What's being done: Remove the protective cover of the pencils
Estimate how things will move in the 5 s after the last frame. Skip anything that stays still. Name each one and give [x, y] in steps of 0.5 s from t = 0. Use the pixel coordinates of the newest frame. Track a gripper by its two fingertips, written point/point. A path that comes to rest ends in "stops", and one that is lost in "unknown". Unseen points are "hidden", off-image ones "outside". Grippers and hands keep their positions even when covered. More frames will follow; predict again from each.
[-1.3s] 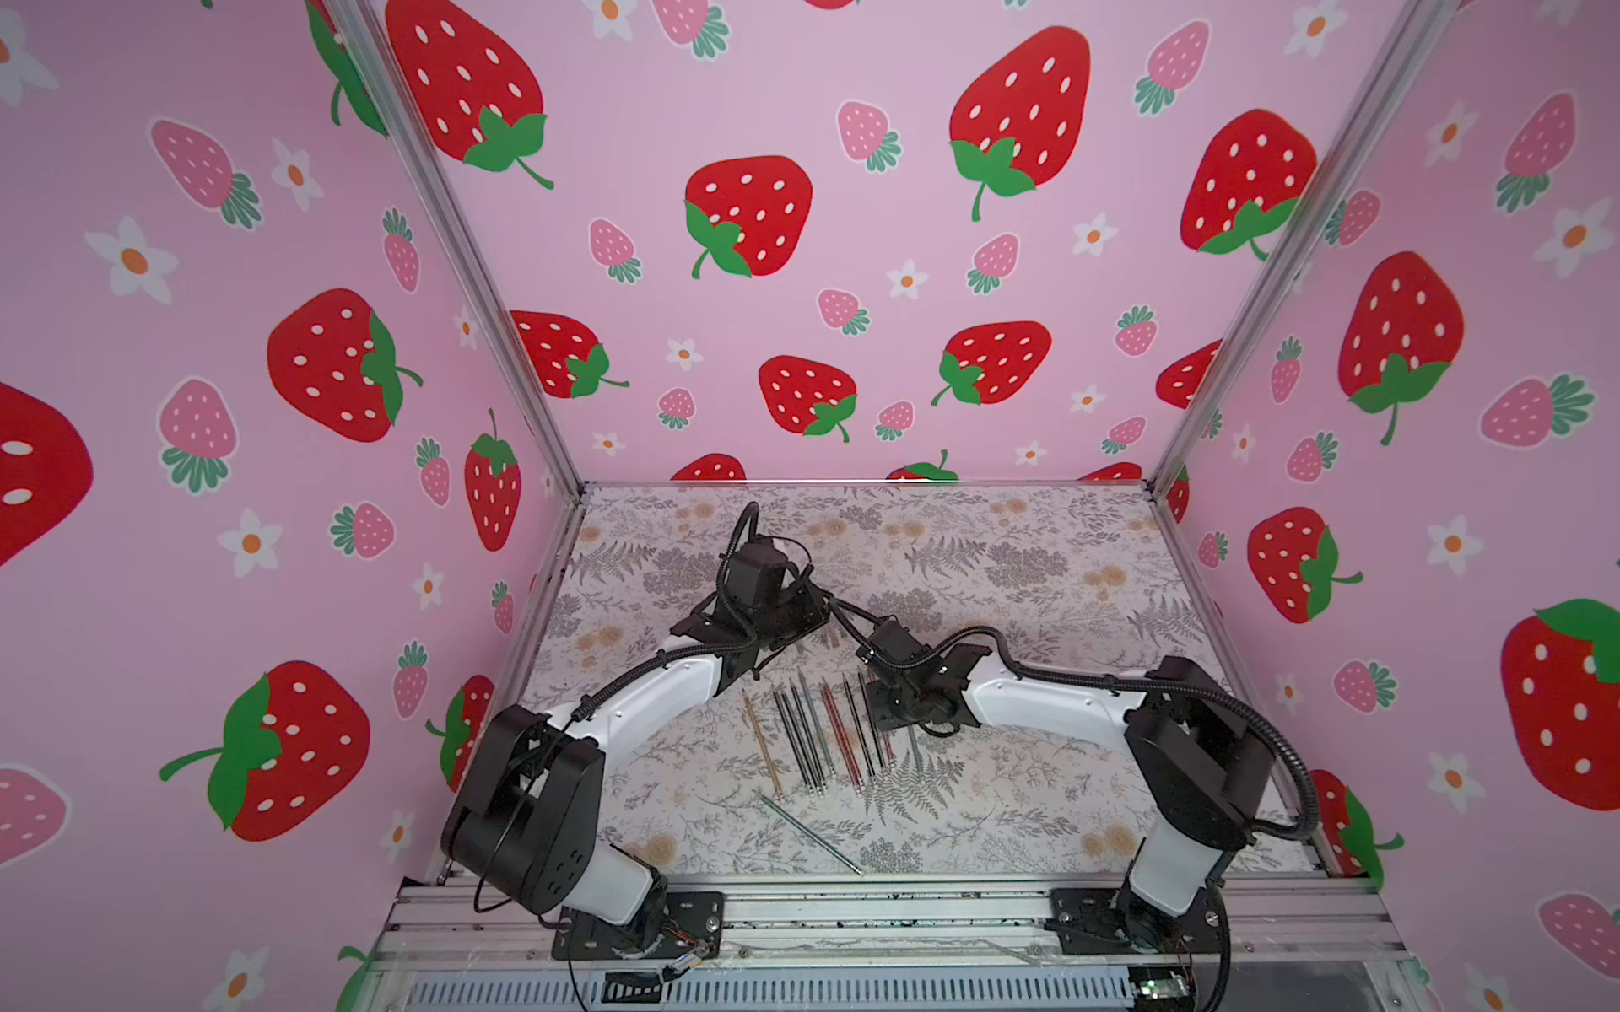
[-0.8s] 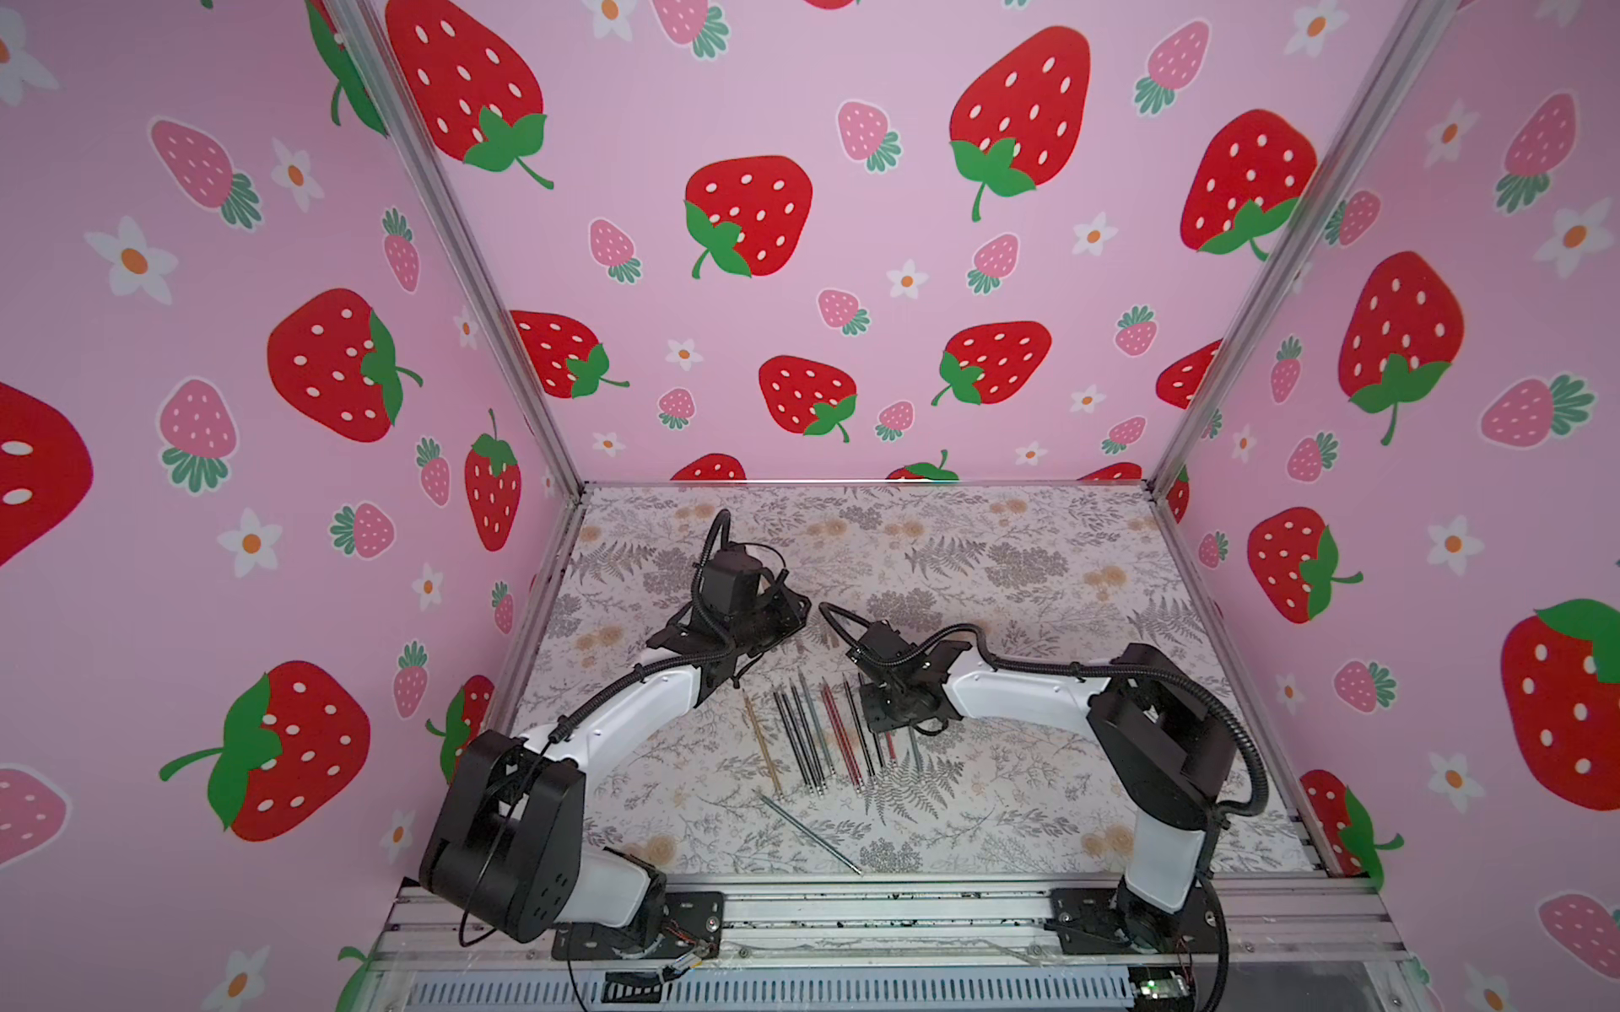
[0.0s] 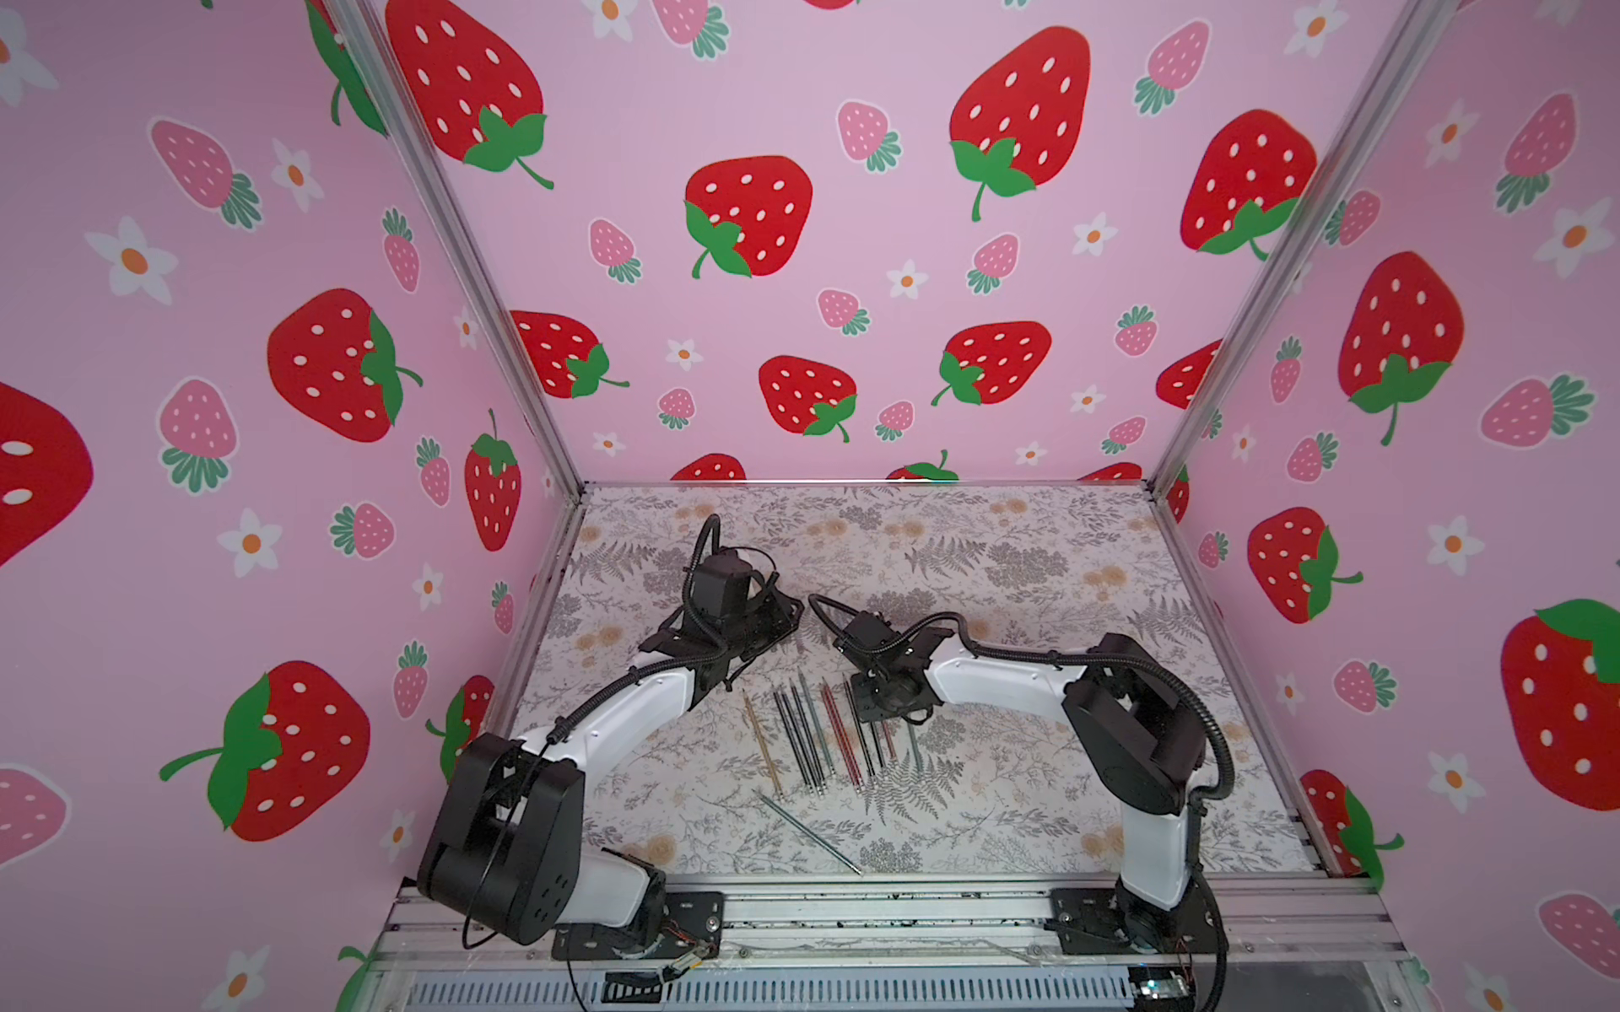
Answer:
red pencil: [881, 719] [868, 670] [874, 673] [876, 673] [877, 679] [881, 695] [883, 708] stops
robot's left gripper: [792, 609]/[801, 602] [812, 627]/[829, 616] [846, 626]/[865, 615] [861, 627]/[867, 624] [865, 622]/[868, 620] [872, 620]/[875, 618] [853, 592]/[856, 590] [862, 590]/[865, 588] [861, 598]/[864, 596] [858, 600]/[868, 595] [793, 529]/[822, 512]
robot's right gripper: [874, 704]/[876, 704] [876, 685]/[879, 685] [874, 689]/[876, 688] [870, 683]/[872, 682] [863, 686]/[875, 684] [871, 690]/[875, 690] [877, 713]/[881, 712] [874, 714]/[878, 713] [873, 714]/[888, 711] [882, 679]/[917, 673] [976, 599]/[1051, 597]

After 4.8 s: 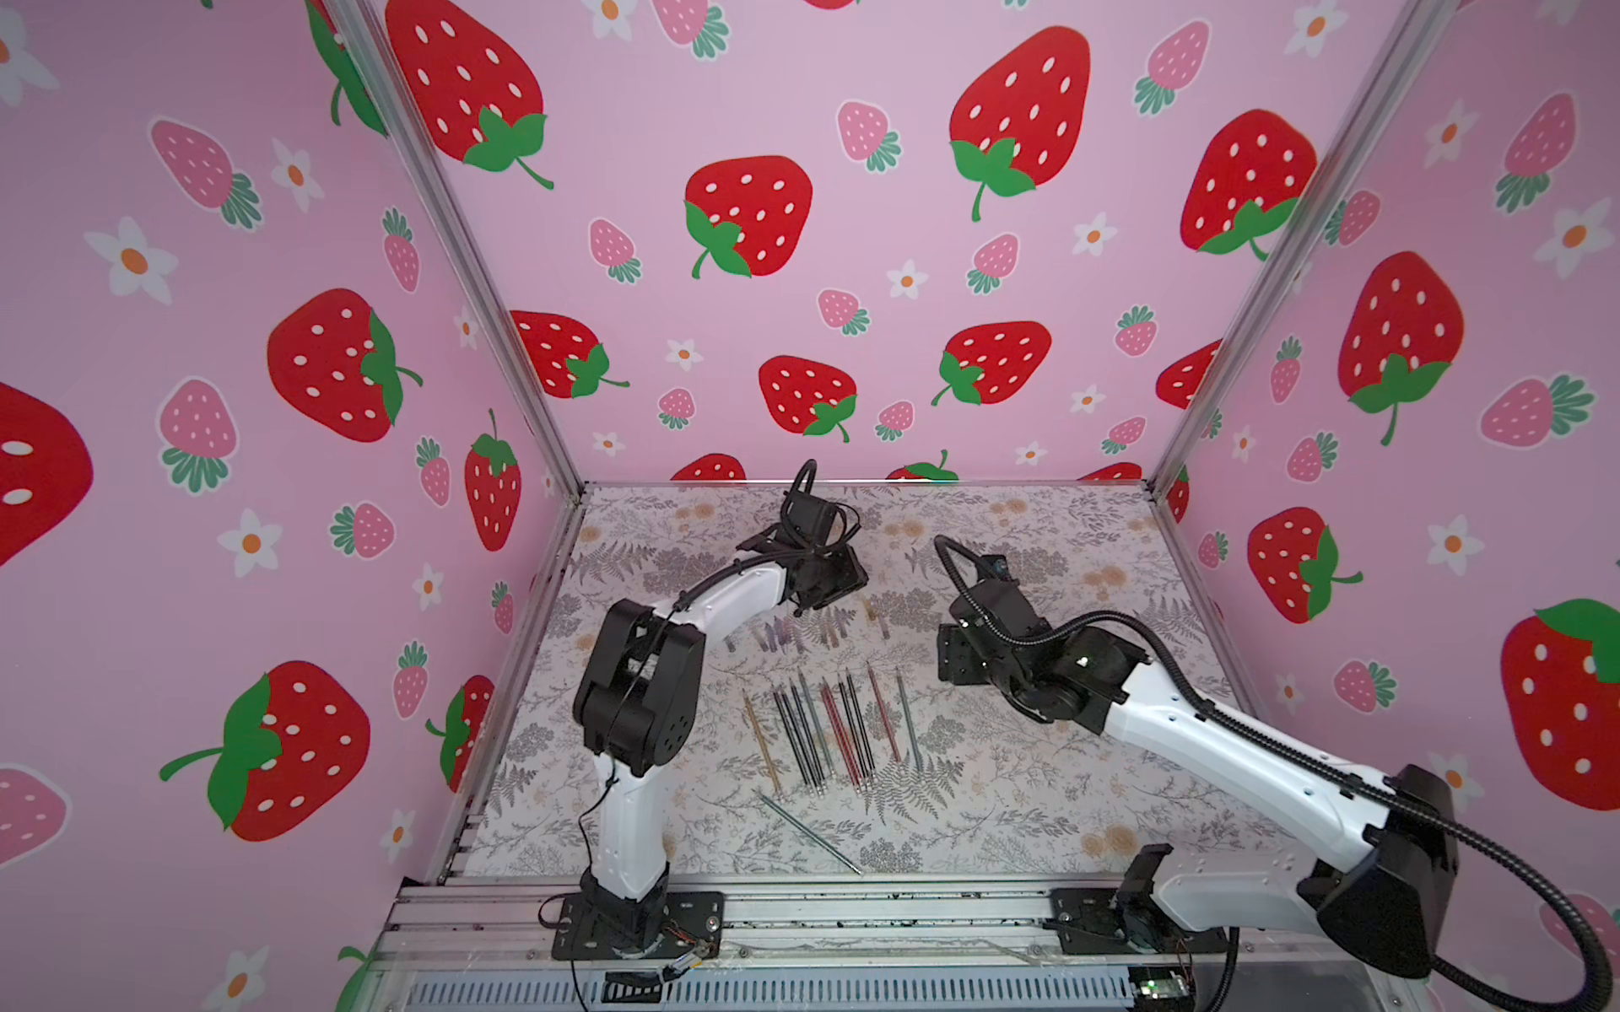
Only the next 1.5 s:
robot's left gripper: [845, 580]/[869, 568] [641, 592]/[694, 561] [595, 651]/[655, 630] [631, 636]/[689, 624]
robot's right gripper: [943, 638]/[993, 637] [1062, 606]/[1133, 605] [1091, 628]/[1158, 632] [1085, 622]/[1150, 627]

